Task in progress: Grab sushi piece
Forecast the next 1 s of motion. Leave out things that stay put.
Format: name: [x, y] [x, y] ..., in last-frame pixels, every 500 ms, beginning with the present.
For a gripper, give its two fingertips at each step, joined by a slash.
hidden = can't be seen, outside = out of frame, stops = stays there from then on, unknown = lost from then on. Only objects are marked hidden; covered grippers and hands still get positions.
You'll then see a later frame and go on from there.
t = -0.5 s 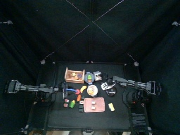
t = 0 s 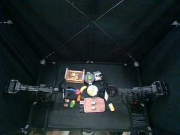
right gripper: [97, 93]/[99, 87] [95, 97]/[96, 91] [94, 103]/[94, 97]

